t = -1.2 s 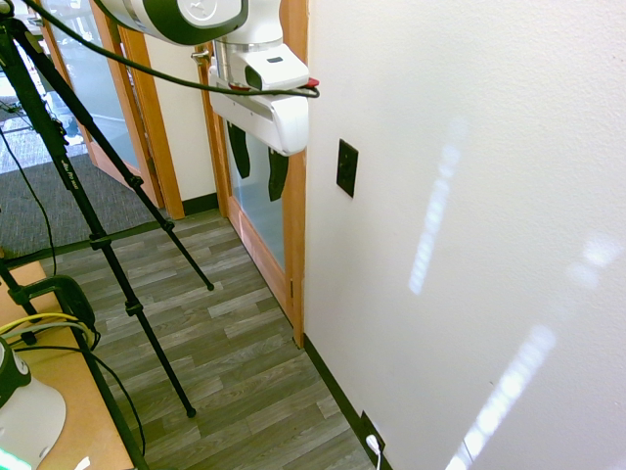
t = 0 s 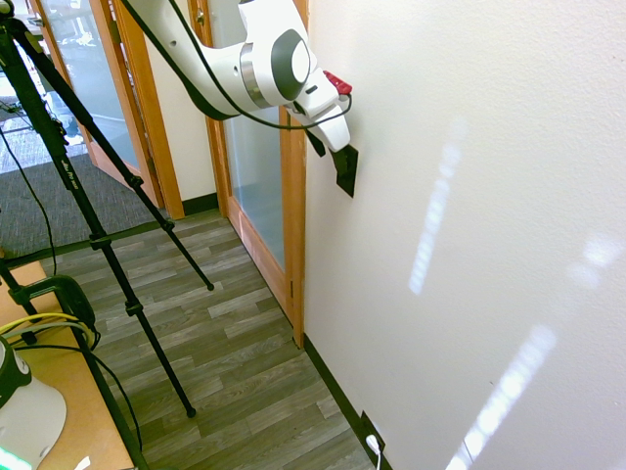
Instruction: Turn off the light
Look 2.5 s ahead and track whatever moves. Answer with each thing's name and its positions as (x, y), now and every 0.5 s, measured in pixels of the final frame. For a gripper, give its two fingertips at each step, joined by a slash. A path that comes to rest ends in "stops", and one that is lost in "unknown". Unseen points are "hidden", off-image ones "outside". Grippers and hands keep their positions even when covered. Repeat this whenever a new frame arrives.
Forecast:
robot gripper: (322, 156)/(343, 177) (330, 160)/(344, 174) (337, 165)/(345, 171) (341, 170)/(345, 173) (341, 175)/(345, 178) (341, 177)/(345, 180)

